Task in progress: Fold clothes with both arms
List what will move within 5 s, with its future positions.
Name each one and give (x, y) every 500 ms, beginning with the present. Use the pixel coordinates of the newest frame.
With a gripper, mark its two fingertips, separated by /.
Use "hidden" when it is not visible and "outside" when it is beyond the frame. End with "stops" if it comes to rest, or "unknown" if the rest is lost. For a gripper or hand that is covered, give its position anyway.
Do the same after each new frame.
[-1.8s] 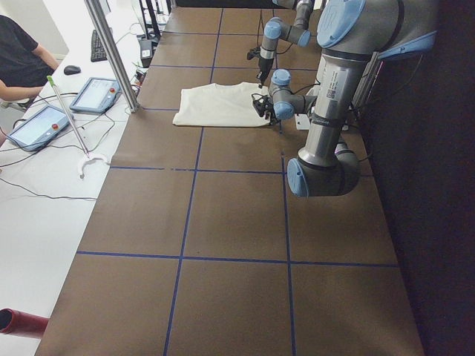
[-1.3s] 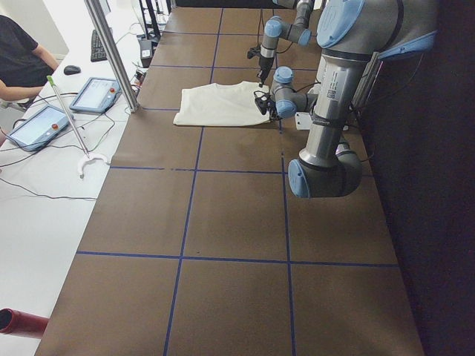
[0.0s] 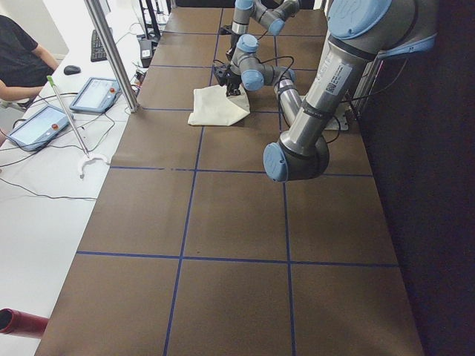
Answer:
robot's left gripper: (227, 96)/(227, 95) (215, 101)/(214, 101) (210, 106)/(209, 106) (207, 110)/(207, 109) (202, 113)/(202, 113) (196, 118)/(196, 117) (199, 114)/(197, 107) (213, 113)/(213, 113) (222, 113)/(222, 113) (227, 116)/(227, 116) (242, 116)/(242, 116)
robot's right gripper: (232, 70)/(233, 70) (216, 75)/(216, 75) (211, 79)/(212, 79) (208, 84)/(208, 83) stops

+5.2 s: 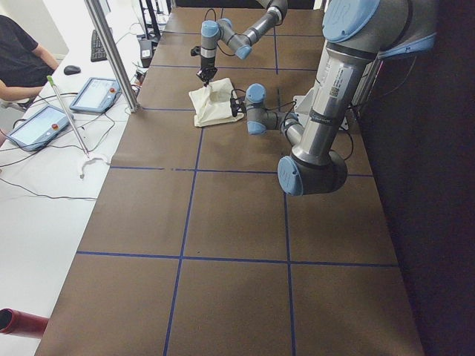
cream shirt: (215, 103) (215, 103) (215, 103) (215, 103) (210, 101) (204, 99) stops
robot's left gripper: (248, 114)/(248, 114) (242, 108)/(242, 108) (235, 108)/(235, 108) (234, 109)/(234, 109) (233, 111)/(233, 111) (231, 110)/(231, 110) (219, 104)/(219, 104) (216, 112)/(216, 111) (216, 117)/(216, 116) (215, 115)/(215, 115) (205, 118)/(205, 118)
robot's right gripper: (206, 87)/(207, 86) (198, 79)/(206, 76) (208, 89)/(215, 85) (214, 97)/(215, 97) (200, 97)/(200, 97) (189, 89)/(189, 89) (186, 87)/(186, 87) (186, 86)/(186, 86) (185, 85)/(185, 85) (180, 70)/(180, 70) (190, 52)/(190, 52)

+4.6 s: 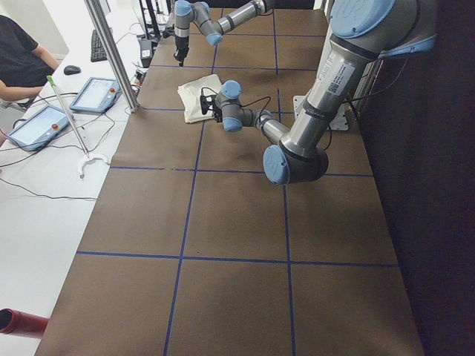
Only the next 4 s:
robot's left gripper: (214, 116)/(214, 115) (201, 121)/(201, 121) (187, 148)/(187, 148) (177, 198)/(178, 198) (201, 232)/(206, 212) (202, 239)/(210, 214) stops
robot's right gripper: (182, 66)/(182, 66) (195, 46)/(195, 46) (210, 26)/(210, 26) (222, 12)/(222, 12) (230, 9)/(232, 5) stops

